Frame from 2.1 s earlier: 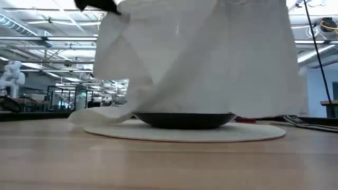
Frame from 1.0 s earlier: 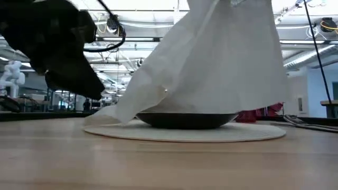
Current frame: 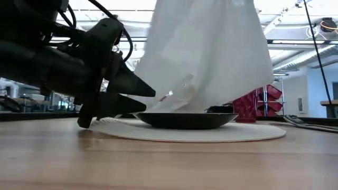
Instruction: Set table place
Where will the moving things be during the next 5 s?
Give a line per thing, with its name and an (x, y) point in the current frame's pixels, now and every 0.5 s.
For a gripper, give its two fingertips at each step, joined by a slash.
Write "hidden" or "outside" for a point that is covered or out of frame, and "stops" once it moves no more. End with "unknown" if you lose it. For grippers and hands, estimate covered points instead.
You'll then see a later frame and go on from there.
white cloth napkin: (202, 59) (203, 56) (207, 57) (216, 75) (225, 93) (227, 96) (226, 97) (226, 97) (224, 97) stops
left gripper: (155, 94)/(146, 108) (148, 65)/(140, 78) (139, 46)/(132, 58) (123, 66)/(118, 77) (106, 87)/(103, 95) (102, 99)/(96, 106) (101, 109)/(90, 115) (106, 112)/(86, 117) (106, 100)/(93, 106) (101, 111)/(84, 115) (102, 111)/(91, 112)
right gripper: outside outside outside outside (292, 50)/(297, 52) (288, 51)/(293, 52) (283, 51)/(288, 53) (280, 52)/(285, 54) (279, 51)/(284, 53) stops

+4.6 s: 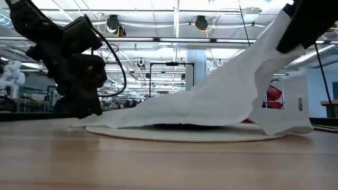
white cloth napkin: (225, 97) (222, 96) (219, 96) (218, 96) (217, 92) (209, 69) (166, 29) (172, 46) (164, 54) (159, 65) (153, 71)
left gripper: (100, 115)/(81, 118) (102, 110)/(93, 110) (98, 108)/(94, 106) (95, 108)/(91, 106) (95, 90)/(91, 88) (101, 42)/(98, 44) outside outside outside outside (114, 0)/(110, 0)
right gripper: (278, 50)/(283, 52) (278, 50)/(283, 52) (278, 50)/(283, 52) (278, 50)/(283, 52) (277, 49)/(282, 51) outside outside outside outside outside (209, 8)/(212, 8)

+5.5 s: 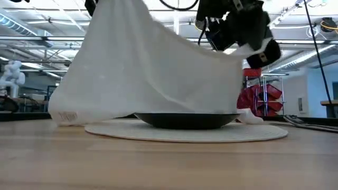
white cloth napkin: (144, 74) (150, 62) (167, 54) (181, 67) (172, 89) (166, 99) (166, 96) (165, 99) (166, 106) (169, 107) (167, 105)
left gripper: (115, 0)/(111, 0) outside outside outside outside (122, 53)/(120, 54) (120, 55)/(117, 57) (109, 62)/(106, 63) (92, 71)/(89, 71) (82, 77)/(78, 75) (82, 68)/(78, 67)
right gripper: (256, 50)/(259, 47) outside outside outside outside (209, 60)/(212, 60) (221, 65)/(224, 65) (239, 74)/(242, 73) (256, 88)/(259, 88) (263, 87)/(266, 85) (268, 87)/(271, 85)

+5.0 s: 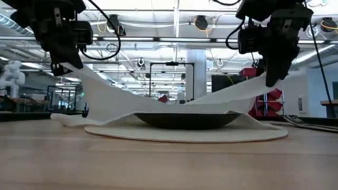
white cloth napkin: (167, 105) (168, 106) (168, 108) (169, 109) (170, 110) (170, 111) (172, 113) stops
left gripper: (82, 68)/(78, 67) (82, 75)/(77, 74) (82, 82)/(77, 81) (81, 89)/(77, 88) (81, 96)/(77, 94) (90, 75)/(83, 73) (107, 62)/(104, 64) (109, 65)/(106, 67) (109, 65)/(107, 67) (108, 72)/(105, 74) (105, 90)/(101, 90)
right gripper: (268, 87)/(271, 85) (267, 89)/(270, 88) (266, 91)/(269, 90) (265, 94)/(268, 93) (265, 93)/(268, 92) (265, 89)/(262, 85) (243, 92)/(244, 88) (248, 105)/(243, 103) (251, 108)/(246, 106) (251, 109)/(247, 106) (248, 106)/(246, 104)

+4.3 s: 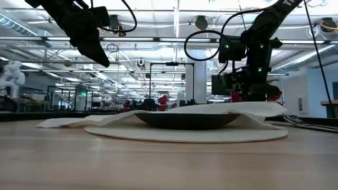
white cloth napkin: (172, 115) (171, 115) (170, 115) (169, 115) (169, 115) (169, 114) (164, 107) (151, 88) (137, 59) (143, 58) (166, 101)
left gripper: (109, 65)/(107, 67) (106, 83)/(103, 84) (103, 101)/(99, 100) (99, 116)/(95, 114) (98, 119)/(94, 116) (99, 116)/(96, 114) (102, 91)/(99, 90) (88, 44)/(84, 43) (72, 12)/(67, 11) outside outside
right gripper: (252, 110)/(247, 107) (249, 107)/(247, 105) (246, 104)/(246, 102) (243, 102)/(246, 100) (243, 102)/(246, 100) (243, 101)/(245, 100) (237, 85)/(239, 84) (226, 44)/(228, 43) (218, 9)/(221, 9) outside outside

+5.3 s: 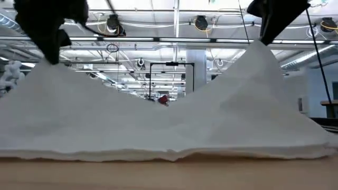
white cloth napkin: (169, 117) (172, 119) (175, 120) (185, 122) (195, 123) (196, 123) (196, 123) (196, 123) (196, 122) (196, 120) (196, 118)
left gripper: (56, 64)/(52, 63) (52, 70)/(47, 69) (49, 75)/(42, 74) (108, 41)/(102, 41) (167, 7)/(162, 9) (213, 26)/(208, 35) (238, 43)/(231, 54) (250, 51)/(239, 58) (251, 63)/(245, 63) (250, 56)/(247, 59) (245, 58)/(243, 61)
right gripper: (266, 45)/(261, 42) (261, 55)/(258, 52) (257, 65)/(254, 62) (254, 64)/(251, 61) (251, 63)/(248, 59) (253, 62)/(250, 59) (255, 62)/(252, 58) (256, 62)/(253, 58) (255, 58)/(251, 55) (263, 54)/(257, 53) (279, 46)/(268, 49)

